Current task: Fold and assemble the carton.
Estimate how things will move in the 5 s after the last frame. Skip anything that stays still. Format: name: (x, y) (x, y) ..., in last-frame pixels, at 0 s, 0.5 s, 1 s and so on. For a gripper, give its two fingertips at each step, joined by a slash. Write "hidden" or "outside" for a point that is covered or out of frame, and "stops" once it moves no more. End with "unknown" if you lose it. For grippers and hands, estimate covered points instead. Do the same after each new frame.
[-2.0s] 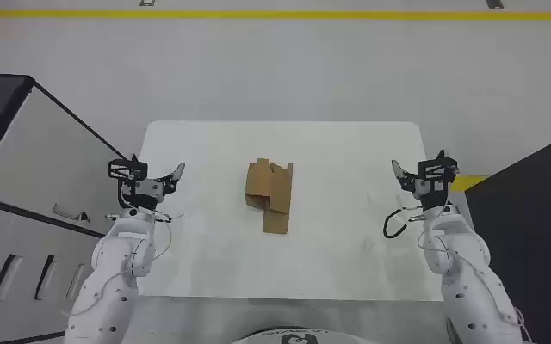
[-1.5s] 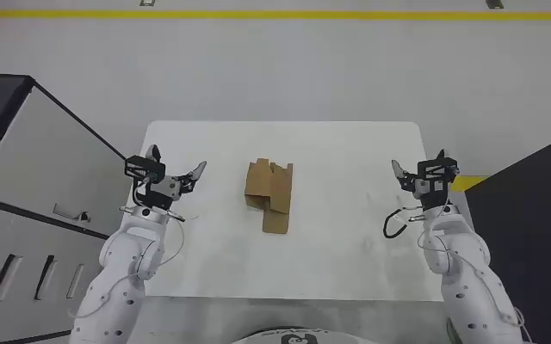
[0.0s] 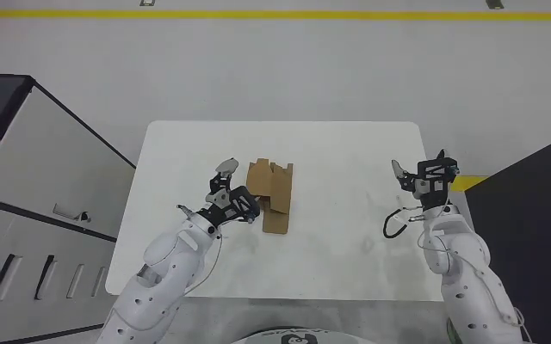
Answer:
brown cardboard carton: (270, 192) (270, 192) (270, 192) (270, 192) (270, 192) (270, 192) (270, 192) (269, 193) (282, 184) (291, 188) (299, 193)
robot's left gripper: (229, 157)/(259, 197) (248, 166)/(267, 205) (258, 171)/(270, 209) (258, 168)/(269, 204) (258, 170)/(265, 205) (261, 174)/(266, 200) (263, 180)/(265, 197) (259, 181)/(259, 182) (275, 171)/(275, 172) (284, 174)/(284, 174) (297, 184)/(297, 184)
robot's right gripper: (388, 162)/(444, 154) (388, 162)/(444, 154) (388, 162)/(444, 154) (388, 162)/(444, 154) (388, 162)/(444, 154) (388, 162)/(444, 154) (388, 162)/(444, 154) (388, 162)/(444, 154) (388, 162)/(444, 154) (385, 164)/(440, 155) (372, 187)/(405, 166)

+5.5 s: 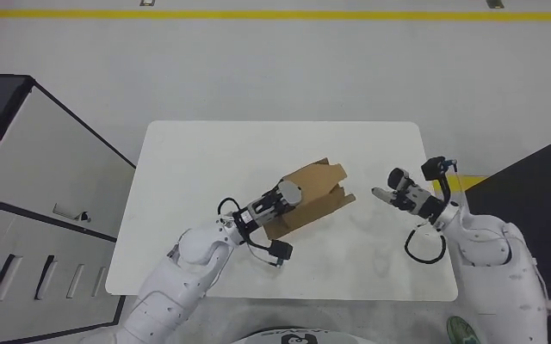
brown cardboard carton: (307, 197) (311, 200) (313, 200) (315, 195) (308, 183) (313, 163) (318, 154) (321, 162) (323, 168) (323, 172) (323, 177)
robot's left gripper: (300, 188)/(300, 188) (302, 192)/(302, 192) (300, 192)/(300, 192) (306, 190)/(306, 190) (307, 175)/(307, 176) (308, 154)/(308, 154) (314, 140)/(314, 140) (312, 148)/(312, 148) (311, 153)/(312, 153) (311, 155)/(312, 156) (311, 159)/(311, 159)
robot's right gripper: (370, 192)/(392, 175) (372, 191)/(382, 181) (383, 186)/(376, 186) (381, 185)/(372, 187) (378, 183)/(377, 190) (378, 183)/(377, 190) (378, 183)/(377, 190) (378, 183)/(377, 190) (378, 183)/(376, 190) (376, 184)/(373, 190) (388, 180)/(370, 191)

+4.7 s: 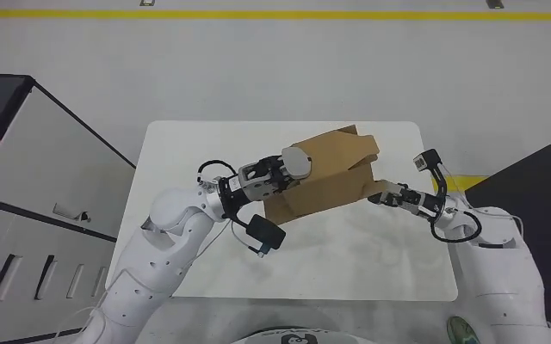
brown cardboard carton: (323, 174) (323, 179) (324, 181) (325, 184) (327, 187) (329, 191) (329, 191) (331, 190) (333, 191) (335, 192) (338, 195)
robot's left gripper: (311, 159)/(311, 159) (312, 164)/(312, 165) (312, 167)/(312, 167) (313, 172)/(313, 172) (316, 174)/(316, 174) (321, 179)/(321, 180) (319, 178)/(319, 178) (323, 177)/(323, 178) (326, 180)/(326, 180) (328, 186)/(328, 186) (330, 189)/(330, 190)
robot's right gripper: (378, 184)/(368, 192) (392, 173)/(368, 191) (398, 164)/(372, 185) (396, 164)/(395, 164) (396, 157)/(396, 158) (385, 167)/(385, 167) (378, 174)/(378, 175) (370, 185)/(370, 185) (369, 185)/(368, 186) (375, 175)/(375, 176) (374, 167)/(373, 168)

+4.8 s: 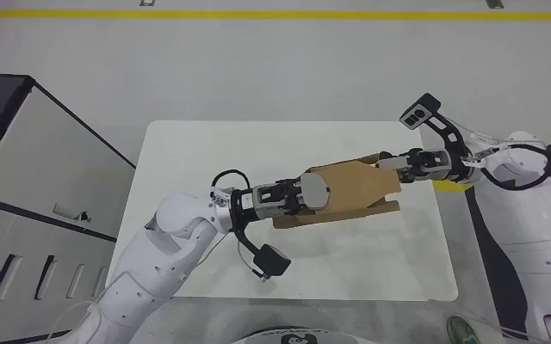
brown cardboard carton: (337, 192) (339, 200) (340, 200) (330, 187) (322, 178) (321, 178) (321, 178) (320, 177) (319, 175) (322, 177) (325, 179)
robot's left gripper: (330, 189)/(330, 190) (332, 191)/(333, 191) (337, 194)/(337, 194) (319, 173)/(319, 174) (317, 168)/(317, 168) (318, 170)/(318, 170) (317, 169)/(317, 169) (317, 167)/(317, 167) (319, 166)/(319, 166) (315, 166)/(315, 166) (319, 169)/(319, 169)
robot's right gripper: (374, 170)/(373, 170) (372, 166)/(372, 167) (365, 165)/(365, 165) (381, 154)/(381, 154) (372, 171)/(372, 171) (367, 177)/(366, 178) (367, 186)/(367, 186) (361, 193)/(361, 193) (354, 197)/(354, 197) (374, 179)/(374, 179) (372, 173)/(372, 173)

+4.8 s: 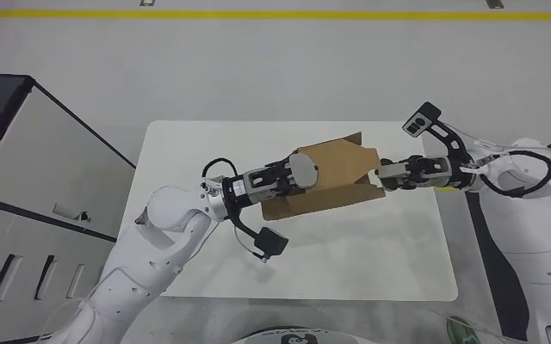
brown cardboard carton: (324, 177) (327, 182) (330, 188) (331, 191) (330, 182) (331, 168) (334, 166) (338, 172) (342, 175) stops
robot's left gripper: (318, 168)/(318, 168) (322, 173)/(322, 173) (327, 180)/(327, 180) (330, 185)/(330, 185) (325, 173)/(325, 173) (319, 155)/(319, 155) (322, 158)/(323, 158) (329, 168)/(329, 168) (333, 173)/(333, 173) (336, 174)/(336, 174) (338, 175)/(338, 175)
robot's right gripper: (373, 176)/(373, 176) (374, 168)/(374, 168) (374, 166)/(373, 166) (365, 167)/(364, 167) (382, 154)/(382, 155) (384, 170)/(384, 170) (372, 175)/(372, 175) (369, 174)/(368, 174) (366, 176)/(366, 176) (363, 178)/(363, 178) (361, 179)/(361, 179)

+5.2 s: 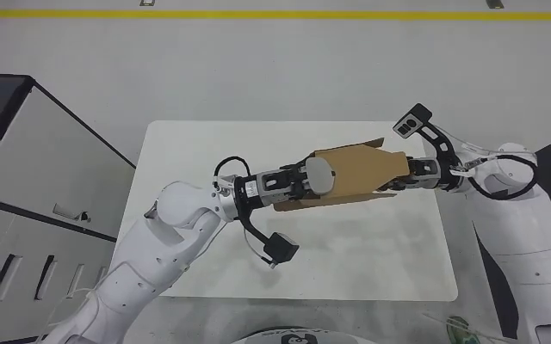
brown cardboard carton: (342, 175) (336, 173) (342, 181) (342, 184) (343, 187) (343, 188) (341, 187) (338, 185) (338, 185) (336, 185) (331, 183)
robot's left gripper: (335, 173)/(335, 173) (328, 169)/(328, 169) (331, 177)/(331, 178) (337, 186)/(337, 186) (337, 185)/(337, 186) (335, 182)/(335, 182) (337, 184)/(337, 184) (331, 180)/(331, 180) (332, 180)/(332, 180) (331, 179)/(331, 180) (315, 178)/(316, 178)
robot's right gripper: (364, 176)/(364, 177) (376, 168)/(375, 169) (394, 144)/(394, 144) (383, 141)/(382, 142) (372, 156)/(372, 156) (364, 168)/(364, 168) (359, 170)/(358, 170) (362, 165)/(362, 165) (358, 167)/(358, 167) (358, 166)/(358, 166) (385, 150)/(385, 150)

